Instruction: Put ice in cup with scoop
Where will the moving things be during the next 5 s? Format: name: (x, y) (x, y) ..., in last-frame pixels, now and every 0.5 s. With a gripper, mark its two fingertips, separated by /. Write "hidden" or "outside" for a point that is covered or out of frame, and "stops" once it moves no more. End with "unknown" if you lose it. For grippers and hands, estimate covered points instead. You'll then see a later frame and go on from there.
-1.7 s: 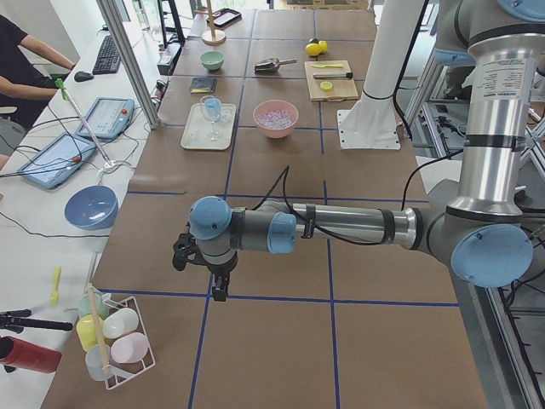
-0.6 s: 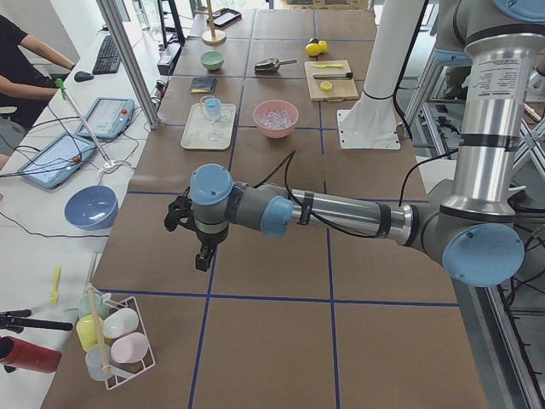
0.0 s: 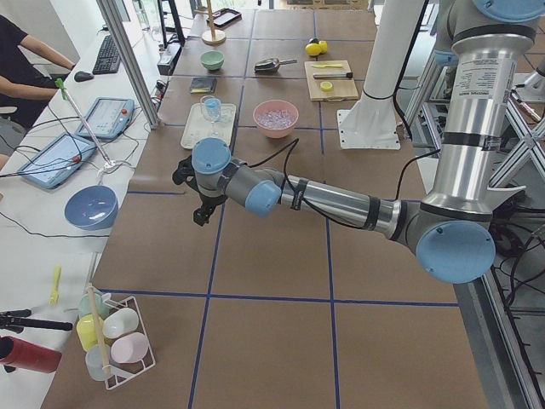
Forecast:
metal scoop: (272, 65) (272, 65) (272, 65) (272, 65) (272, 65) (272, 65) (272, 65) (272, 65) (271, 64) (267, 58) (260, 48)
robot's left gripper: (206, 221)/(224, 199) (213, 192)/(232, 174) (224, 169)/(243, 153) (234, 157)/(251, 141) (237, 155)/(253, 139) stops
robot's right gripper: (259, 5)/outside (257, 18)/(256, 13) (266, 32)/(266, 25) (282, 50)/(282, 42) (289, 61)/(288, 53) (290, 64)/(288, 56) (288, 67)/(286, 60) (288, 67)/(287, 61) (288, 66)/(287, 63) (284, 61)/(284, 59) (277, 48)/(277, 47)

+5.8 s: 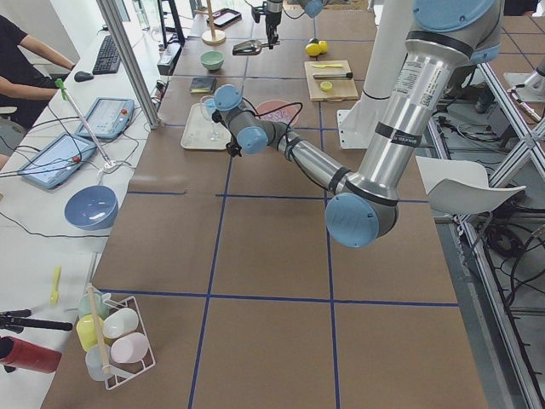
metal scoop: (251, 48) (255, 53) (259, 58) (264, 62) (273, 67) stops
robot's left gripper: (240, 154)/(256, 139) (239, 153)/(256, 138) (241, 148)/(259, 135) (253, 144)/(273, 138) (260, 138)/(280, 137) (262, 138)/(282, 138) (266, 138)/(286, 138) (265, 139)/(285, 138) (260, 137)/(279, 136) (260, 137)/(280, 134) (265, 138)/(284, 135)
robot's right gripper: (270, 48)/(269, 46) (264, 48)/(262, 45) (270, 50)/(267, 48) (278, 47)/(275, 45) (286, 51)/(282, 49) (285, 50)/(281, 49) (283, 48)/(279, 47) stops

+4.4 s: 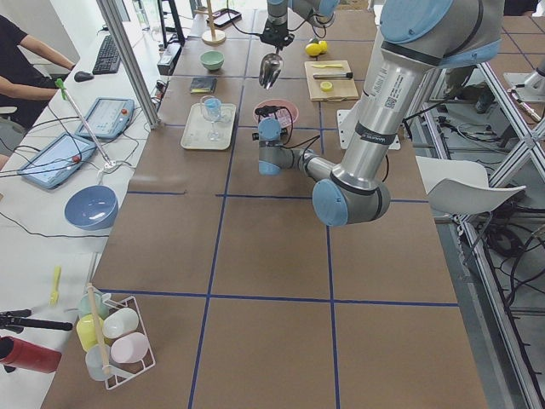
metal scoop: (271, 70) (271, 70) (271, 73) (271, 78) (271, 83) (271, 88) (272, 93) (273, 97) stops
robot's right gripper: (281, 48)/(277, 47) (281, 48)/(277, 47) (279, 51)/(275, 50) (275, 56)/(271, 55) (276, 59)/(272, 58) (278, 61)/(273, 60) (278, 64)/(273, 64) (278, 65)/(274, 65) (280, 69)/(276, 69) (279, 75)/(275, 75) (279, 77)/(275, 76)

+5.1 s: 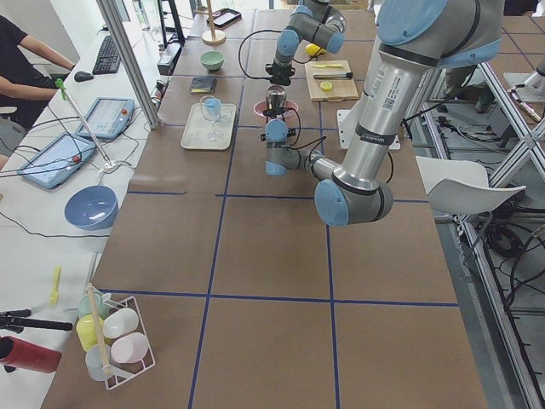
metal scoop: (276, 97) (275, 99) (274, 101) (273, 101) (272, 101) (271, 101) (272, 100) (272, 97) (270, 91) (266, 85) (262, 79)
robot's right gripper: (279, 77)/(275, 77) (279, 84)/(275, 84) (278, 87)/(274, 86) (277, 87)/(273, 86) (276, 88)/(272, 87) (275, 87)/(271, 87) (278, 86)/(273, 85) (279, 88)/(275, 87) (276, 82)/(272, 81) (275, 78)/(271, 78) (274, 76)/(270, 75)

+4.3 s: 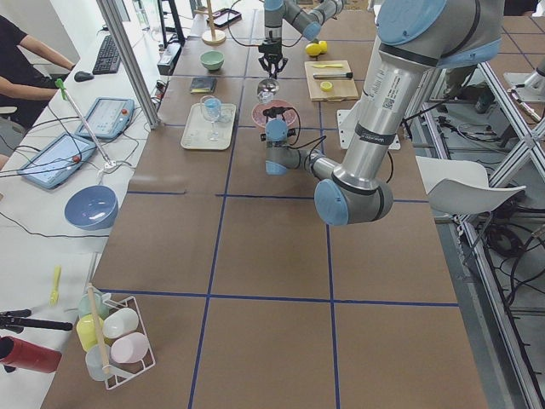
metal scoop: (268, 88) (263, 81) (259, 75) (254, 68) (247, 65) (239, 61) (234, 62) (232, 68) (231, 74) (229, 78) (227, 81)
robot's left gripper: (269, 137)/(287, 134) (268, 138)/(287, 135) (263, 140)/(282, 136) (254, 143)/(273, 139) (234, 154)/(255, 148) (205, 166)/(227, 156) (185, 189)/(206, 174) (191, 209)/(212, 191) (193, 212)/(213, 193) stops
robot's right gripper: (275, 79)/(271, 79) (275, 77)/(271, 76) (273, 74)/(269, 73) (266, 64)/(262, 64) (257, 53)/(254, 52) (253, 50)/(250, 49) (252, 55)/(249, 54) (251, 59)/(248, 57) (250, 65)/(248, 63) (251, 68)/(248, 66) (247, 70)/(244, 68)

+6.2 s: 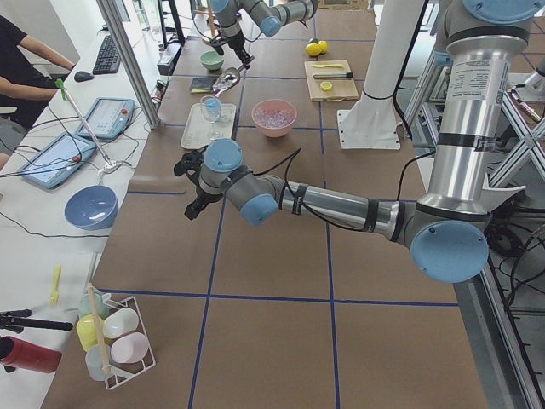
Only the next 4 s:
metal scoop: (227, 80) (227, 80) (227, 79) (229, 75) (237, 57) (245, 40) (255, 34) (263, 35) (268, 39)
robot's right gripper: (248, 67)/(246, 65) (248, 68)/(246, 65) (248, 68)/(246, 66) (249, 63)/(247, 60) (252, 43)/(251, 41) (263, 30)/(261, 27) (271, 28)/(270, 25) (282, 30)/(281, 27) (284, 36)/(284, 34)

